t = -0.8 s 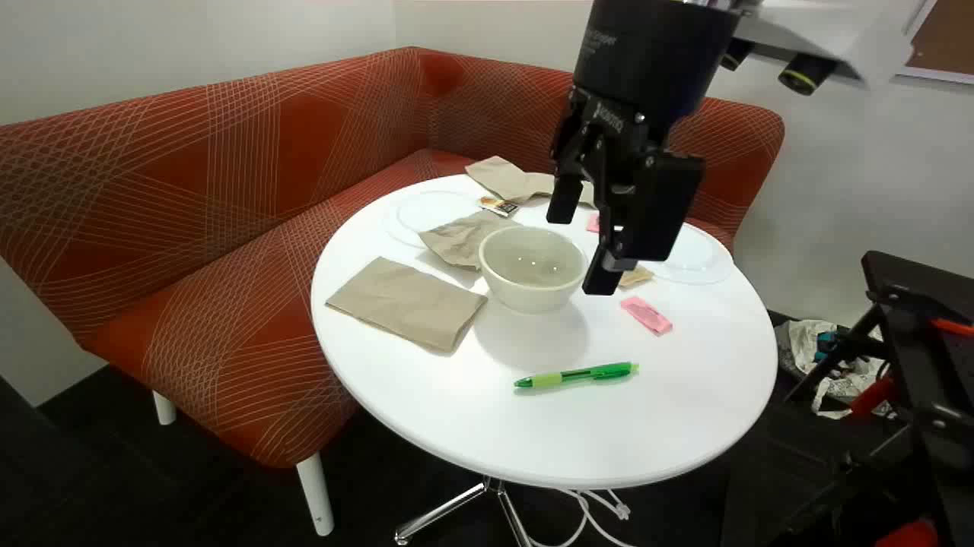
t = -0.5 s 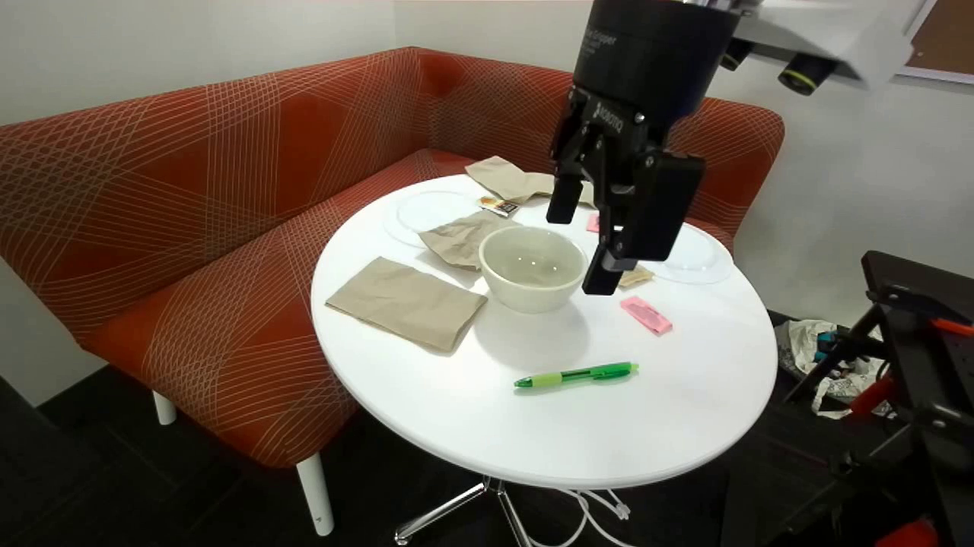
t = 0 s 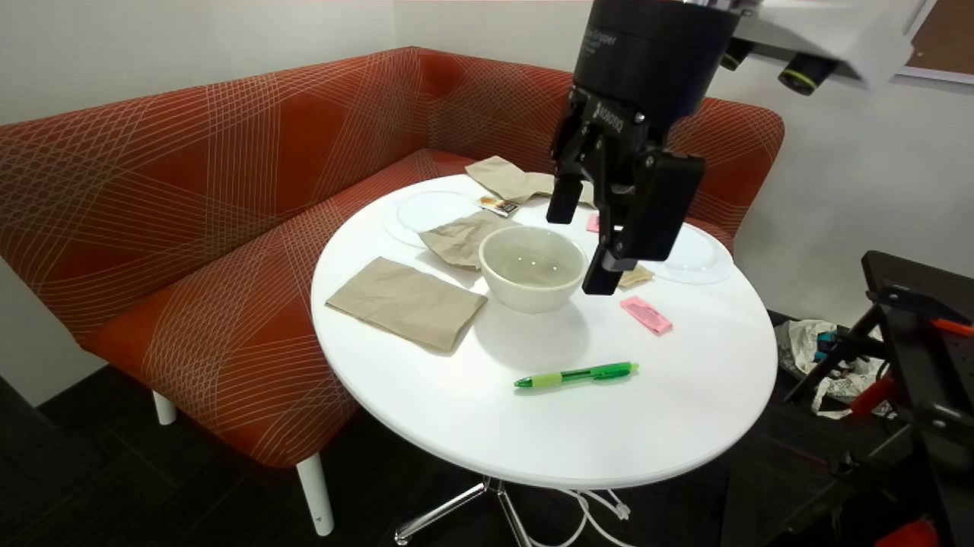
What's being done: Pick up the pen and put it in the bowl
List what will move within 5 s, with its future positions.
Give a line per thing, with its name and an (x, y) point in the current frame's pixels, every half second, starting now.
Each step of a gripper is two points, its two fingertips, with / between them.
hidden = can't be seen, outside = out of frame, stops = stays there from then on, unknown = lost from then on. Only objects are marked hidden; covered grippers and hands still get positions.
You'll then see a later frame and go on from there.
green pen: (577, 375) (577, 375) (577, 375) (577, 375) (577, 375) (577, 375) (577, 375) (578, 378) (571, 361) (541, 293) (510, 225)
gripper: (557, 222)/(593, 286) (559, 238)/(598, 304) (562, 289)/(604, 360) (559, 325)/(599, 398) (559, 349)/(597, 420) (549, 352)/(582, 421) (542, 364)/(562, 412) (542, 377)/(546, 387) (535, 367)/(538, 376) (502, 283)/(504, 291) (472, 201)/(472, 208)

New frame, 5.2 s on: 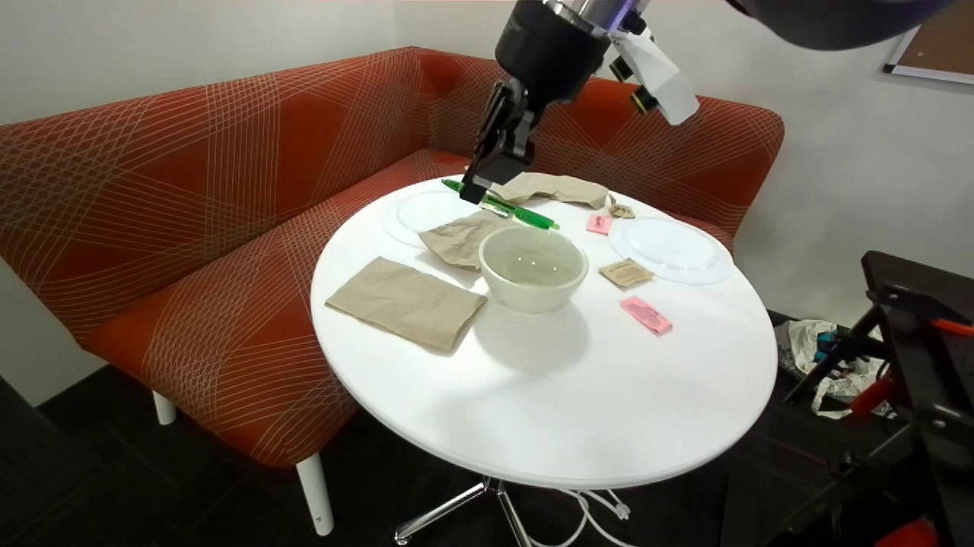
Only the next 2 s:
green pen: (501, 205) (495, 213) (495, 232) (506, 260) (513, 269)
gripper: (468, 189)/(469, 196) (466, 197)/(466, 203) (467, 218)/(467, 224) (484, 228)/(486, 255) (493, 214)/(499, 268)

